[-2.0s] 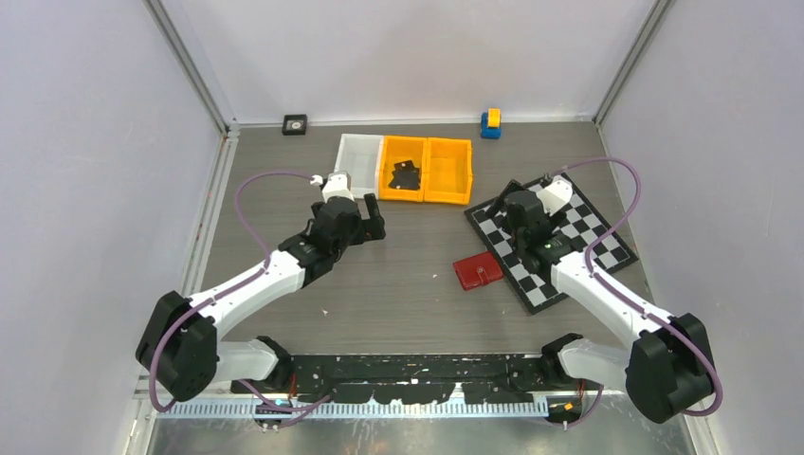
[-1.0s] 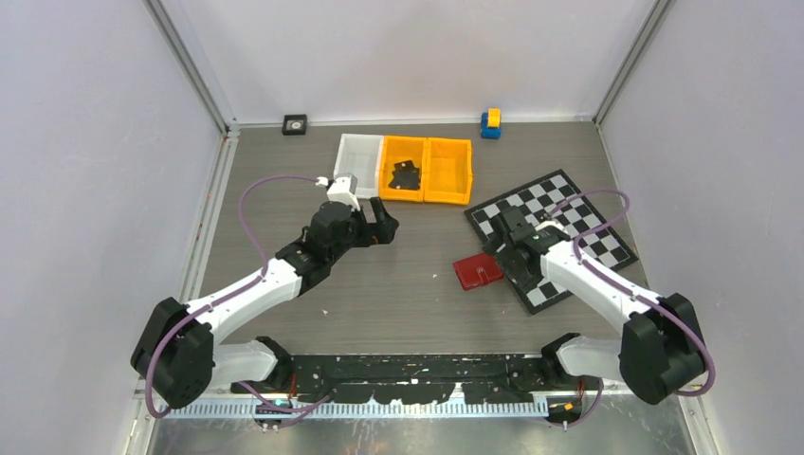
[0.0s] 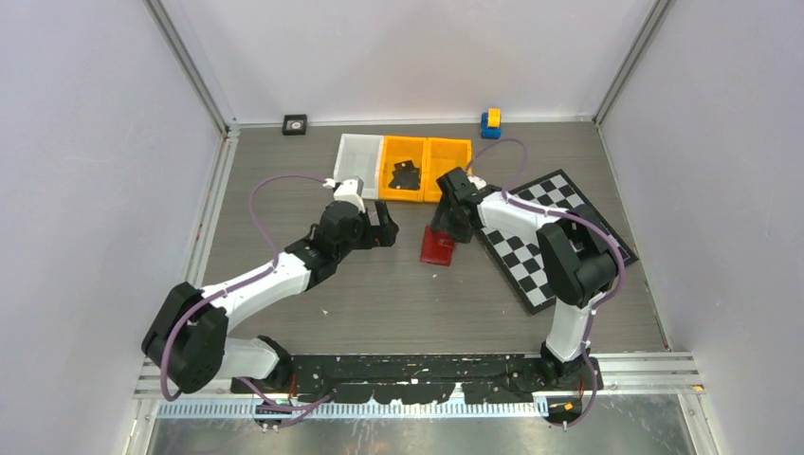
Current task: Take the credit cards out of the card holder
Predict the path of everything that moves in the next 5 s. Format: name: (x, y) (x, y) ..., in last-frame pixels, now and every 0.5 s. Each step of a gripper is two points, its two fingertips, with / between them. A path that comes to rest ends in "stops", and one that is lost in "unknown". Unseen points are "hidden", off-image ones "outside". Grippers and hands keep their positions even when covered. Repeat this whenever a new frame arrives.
red card holder: (437, 245) (425, 247) (416, 249) (417, 250) (417, 250) (410, 246) (405, 244) stops
robot's left gripper: (364, 228)/(397, 226) (368, 233)/(398, 230) (382, 241)/(403, 235) (403, 246)/(410, 243) (407, 244)/(407, 244) (398, 240)/(398, 239) stops
robot's right gripper: (435, 232)/(453, 239) (425, 240)/(446, 245) (416, 244)/(438, 249) (420, 247)/(431, 249) (417, 246)/(440, 249) (423, 244)/(443, 243) (417, 247)/(439, 246) (408, 245)/(432, 244) (432, 236)/(448, 236) (424, 240)/(452, 242) (409, 239)/(433, 240)

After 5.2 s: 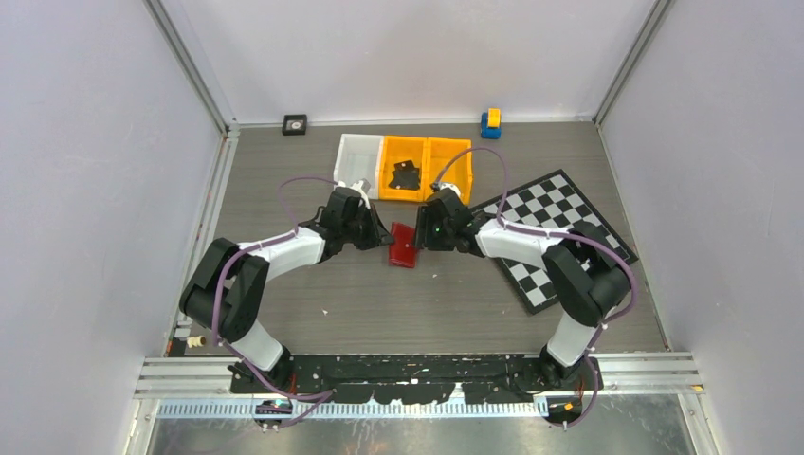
robot's left gripper: (392, 240)/(393, 240) (392, 240)/(393, 240) (393, 241)/(394, 241) (394, 241)/(394, 240) (382, 244)/(402, 238) (386, 246)/(414, 241) (385, 245)/(413, 241) (357, 227)/(386, 216) (359, 233)/(385, 223) (394, 244)/(420, 239) (393, 245)/(417, 242)
robot's right gripper: (415, 242)/(431, 243) (435, 240)/(435, 240) (414, 239)/(435, 242) (420, 242)/(426, 243) (425, 244)/(426, 244) (424, 234)/(425, 234) stops

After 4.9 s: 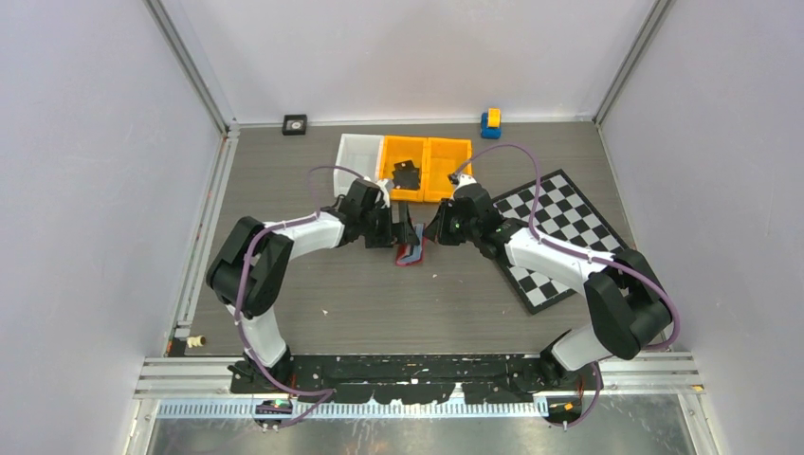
robot's left gripper: (392, 244)/(417, 241) (389, 245)/(415, 241) (385, 245)/(411, 239) (383, 243)/(407, 235) (387, 242)/(405, 236) (390, 238)/(400, 235) (392, 238)/(401, 235) (397, 237)/(400, 236) (399, 238)/(401, 237) (400, 237)/(403, 236) (391, 244)/(409, 238)

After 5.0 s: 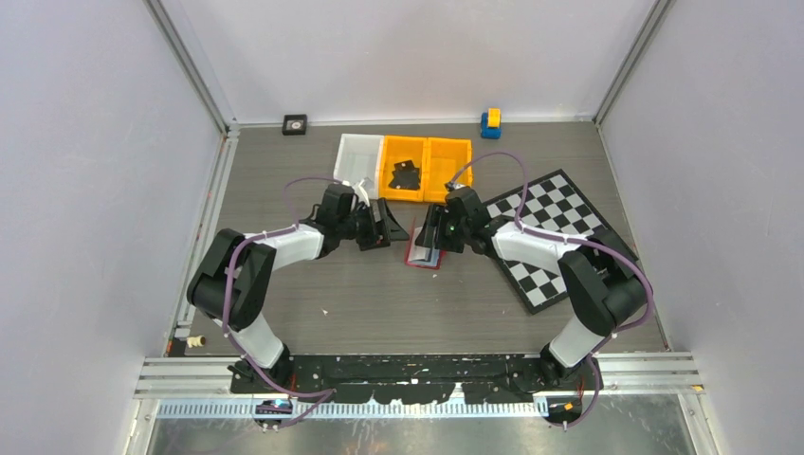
red card holder: (425, 246) (425, 246) (422, 246) (419, 245) (415, 244) (406, 240) (401, 233) (394, 224) (389, 215) (394, 209) (396, 211)
robot's left gripper: (391, 243)/(409, 237) (393, 244)/(413, 239) (393, 246)/(414, 240) (395, 247)/(413, 244) (402, 247)/(403, 247) (392, 241)/(393, 241) (391, 237)/(391, 237) (384, 228)/(384, 228) (380, 221)/(381, 221) (385, 216)/(385, 216) (388, 218)/(388, 217)
robot's right gripper: (417, 243)/(435, 246) (413, 237)/(420, 239) (406, 234)/(412, 237) (398, 226)/(404, 228) (404, 226)/(416, 230) (426, 218)/(454, 226) (428, 224)/(456, 230) (417, 219)/(439, 222) (411, 225)/(431, 228) (412, 216)/(427, 222) (413, 217)/(421, 220)

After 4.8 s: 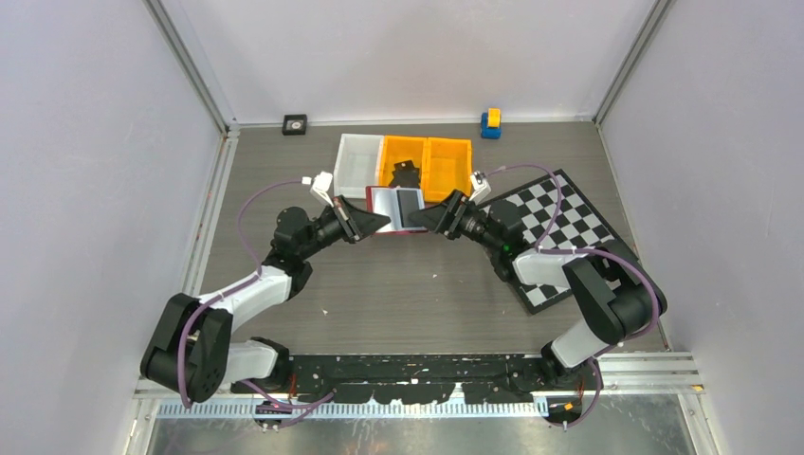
red card holder: (396, 210) (397, 211) (397, 212) (397, 212) (399, 213) (402, 216) (404, 222) (406, 224) (405, 220) stops
robot's left gripper: (388, 217)/(388, 217) (388, 218)/(388, 218) (387, 221)/(388, 221) (388, 221)/(388, 221) (381, 222)/(382, 222) (356, 230)/(370, 223) (365, 223)/(375, 219) (416, 204)/(416, 204) (399, 221)/(400, 221) (405, 219)/(407, 217) (406, 213)/(407, 212)
robot's right gripper: (410, 215)/(422, 218) (415, 217)/(423, 219) (418, 216)/(422, 217) (418, 217)/(420, 217) (420, 215)/(421, 215) (425, 219)/(427, 219) (426, 221)/(428, 222) (427, 225)/(430, 226) (428, 220)/(430, 221) (425, 217)/(427, 218) (426, 211)/(427, 212)

